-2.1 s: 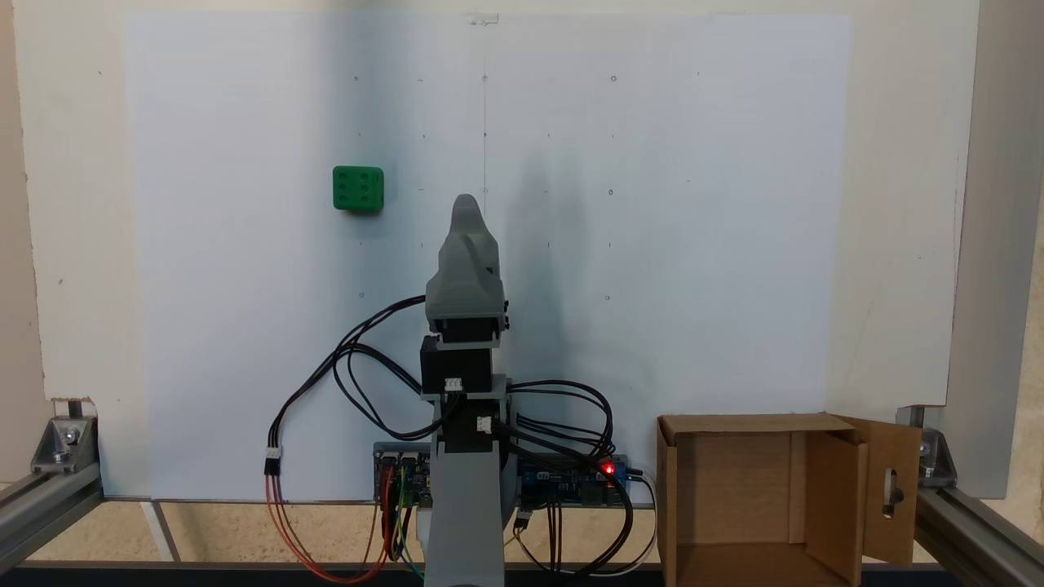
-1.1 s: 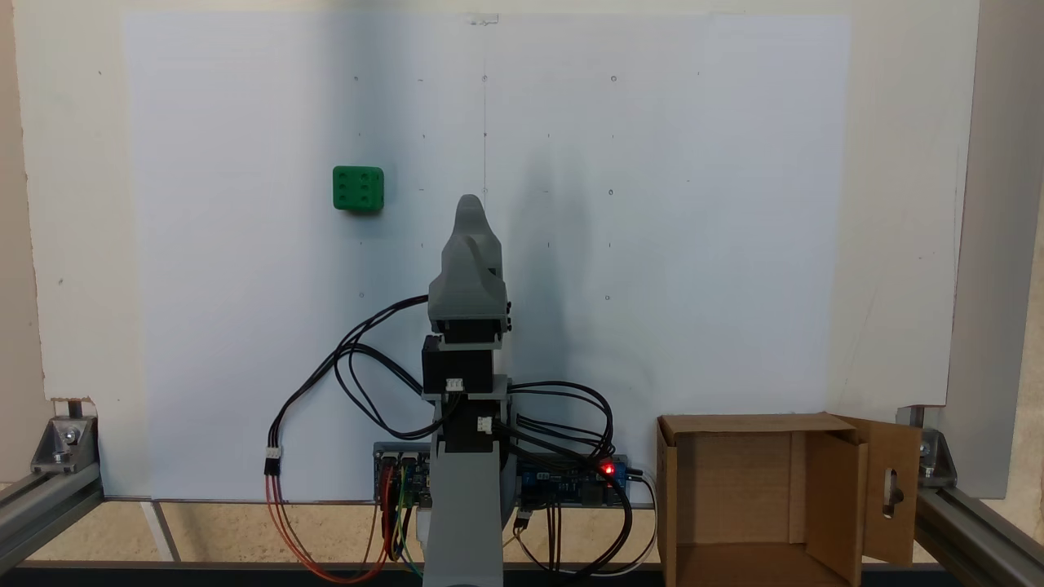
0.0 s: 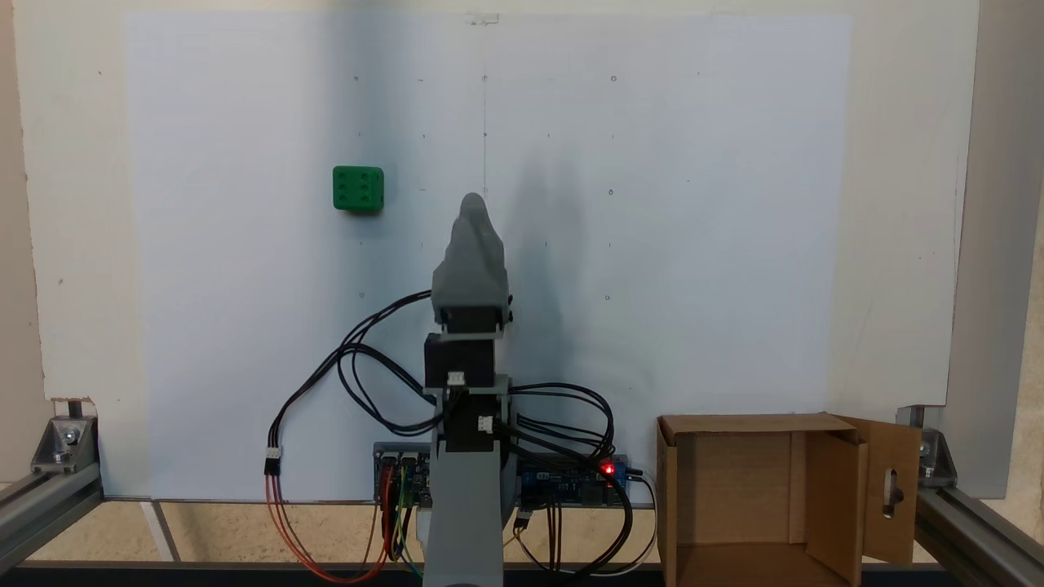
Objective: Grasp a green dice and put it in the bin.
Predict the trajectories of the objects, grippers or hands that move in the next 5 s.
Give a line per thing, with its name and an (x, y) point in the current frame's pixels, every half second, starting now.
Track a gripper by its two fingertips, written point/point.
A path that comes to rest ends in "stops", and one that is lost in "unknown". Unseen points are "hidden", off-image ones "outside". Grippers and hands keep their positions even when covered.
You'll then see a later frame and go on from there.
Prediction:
gripper: (442, 279)/(452, 238) (442, 138)/(454, 153) (370, 132)/(390, 191) (335, 118)/(345, 192) (308, 72)/(309, 148) (281, 90)/(289, 163) (292, 89)/(298, 161) (313, 105)/(317, 173) (334, 121)/(337, 186) (329, 113)/(333, 177) (328, 110)/(332, 171)

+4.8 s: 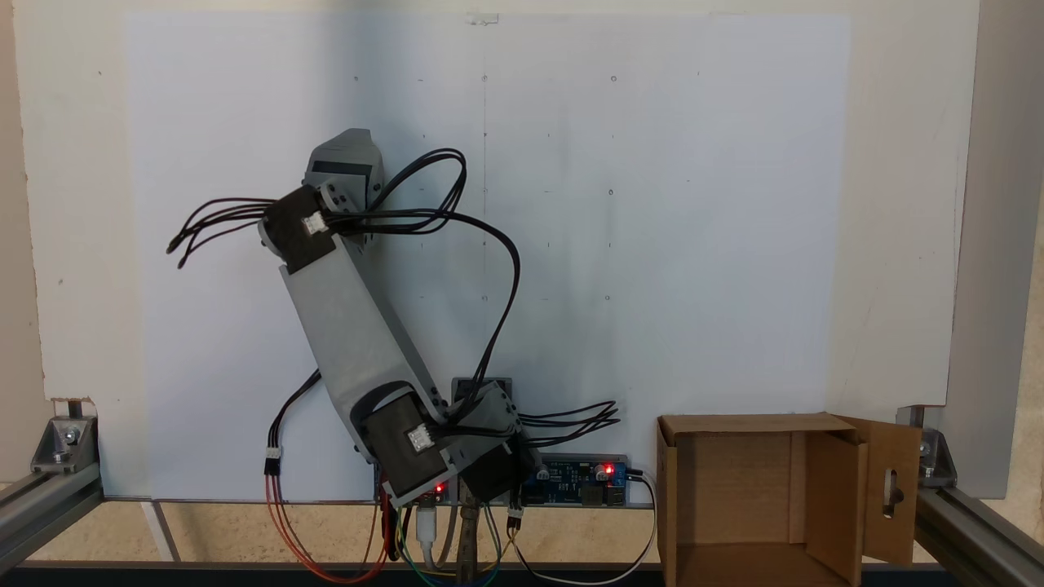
green dice: hidden hidden hidden (359, 194) (507, 303) (691, 438) (765, 502) (765, 519) (765, 532) stops
gripper: (326, 109)/(330, 172) (329, 113)/(333, 171) (337, 136)/(338, 167) (315, 117)/(315, 150) (578, 103)/(556, 128) (877, 387)/(840, 394) (837, 500)/(802, 504) (868, 508)/(803, 513) (960, 314)/(873, 312) (446, 128)/(449, 170) (401, 124)/(411, 147)

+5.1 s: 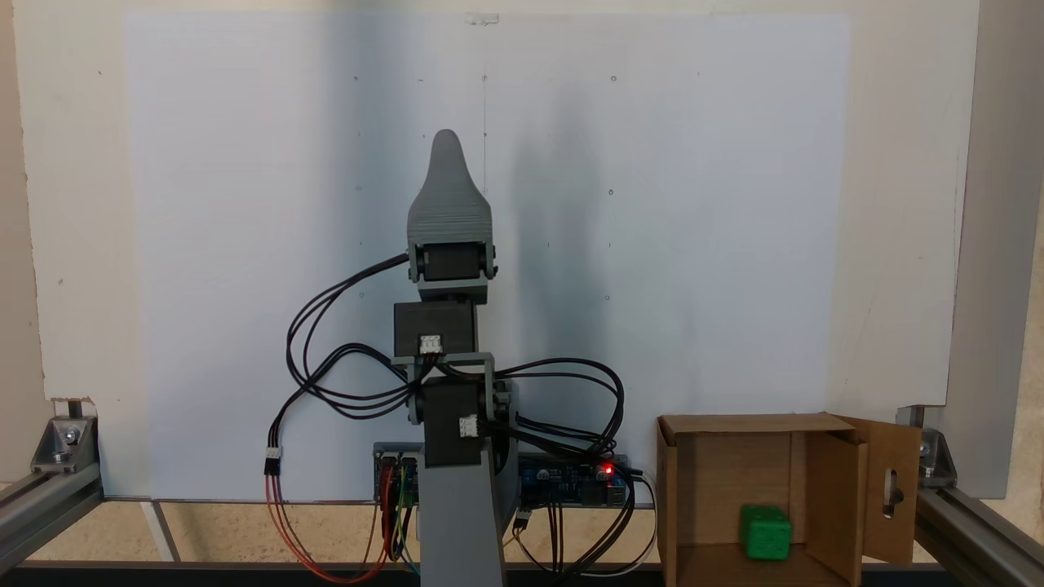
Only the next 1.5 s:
gripper: (413, 126)/(421, 142) (454, 181)/(455, 168) (466, 278)/(466, 232) (465, 325)/(465, 265)

